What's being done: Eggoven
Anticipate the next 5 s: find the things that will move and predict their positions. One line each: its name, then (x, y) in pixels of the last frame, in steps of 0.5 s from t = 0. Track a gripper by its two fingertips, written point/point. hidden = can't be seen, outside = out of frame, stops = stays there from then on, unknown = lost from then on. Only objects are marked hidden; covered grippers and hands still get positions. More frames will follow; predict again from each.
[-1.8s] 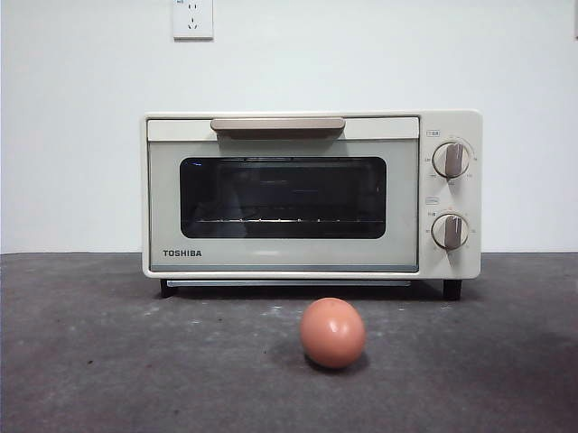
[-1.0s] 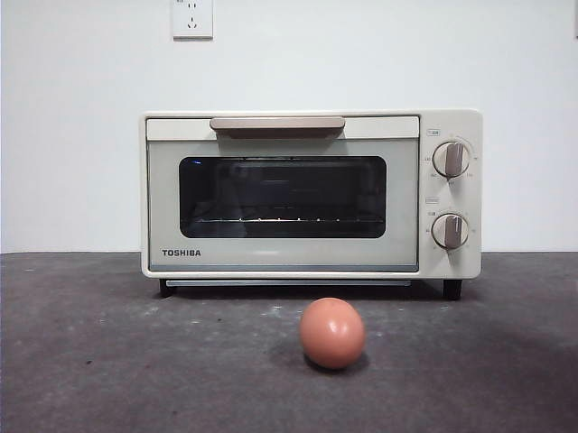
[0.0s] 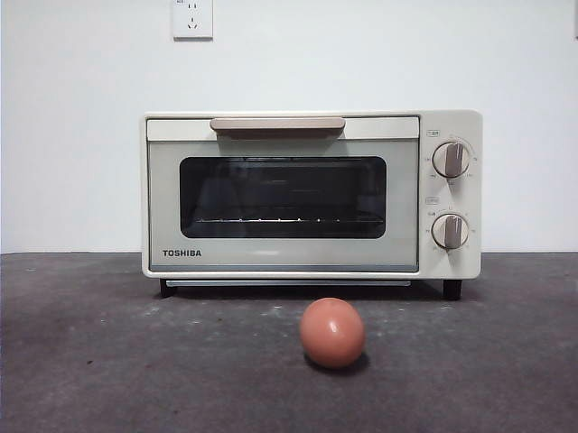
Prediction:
brown egg: (332, 333) (332, 333) (332, 333) (332, 333) (332, 333) (332, 332) (340, 282) (411, 109) hidden hidden hidden
left gripper: outside outside outside outside outside outside outside outside (179, 24)/(183, 17) (220, 63)/(225, 56) (251, 104)/(256, 99)
right gripper: outside outside outside (332, 187)/(396, 216) (310, 290)/(381, 300) (296, 341)/(368, 343) (303, 286)/(370, 282) (371, 109)/(443, 116) outside outside outside

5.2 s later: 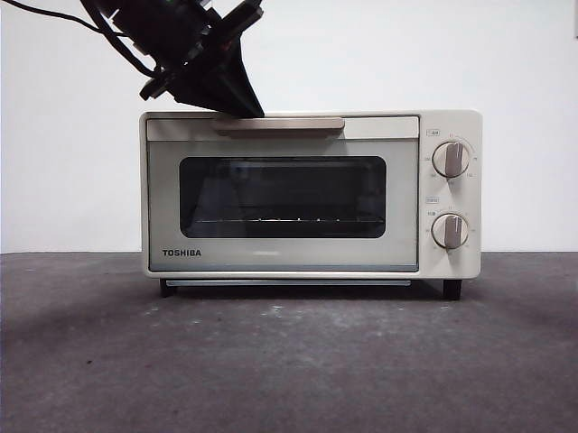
brown egg: hidden hidden hidden (444, 19) (362, 139) (355, 201) (354, 212) stops
cream toaster oven door: (284, 194) (282, 202) (279, 224) (275, 292) (275, 292) (275, 292) (275, 292) (275, 292) (275, 292) (275, 292) (276, 287)
left gripper: (259, 120)/(264, 115) (271, 146)/(276, 141) (285, 179)/(293, 174) (242, 80)/(249, 73) (82, 25)/(89, 18) (47, 75)/(55, 66) (50, 73)/(59, 64) (51, 72)/(60, 62) (60, 86)/(68, 78) (84, 221)/(91, 214) (106, 309)/(113, 303)
right gripper: outside outside outside outside (333, 136)/(385, 144) (330, 200)/(376, 205) (329, 211)/(375, 215) (330, 210)/(378, 216) (319, 118)/(372, 134) outside outside

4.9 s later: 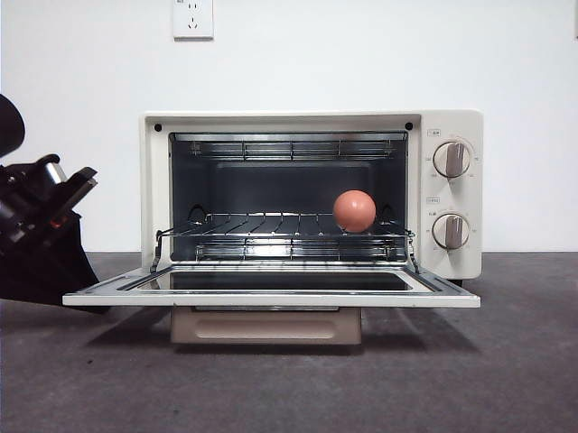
brown egg: (355, 211) (356, 199) (347, 202) stops
cream toaster oven door: (275, 292) (278, 249) (284, 196) stops
left gripper: (103, 313)/(110, 307) (128, 280)/(133, 273) (146, 186)/(148, 181) (139, 144)/(141, 138) (112, 74)/(116, 67) (81, 49)/(87, 40) (63, 42)/(70, 33) (63, 42)/(70, 33) outside outside outside

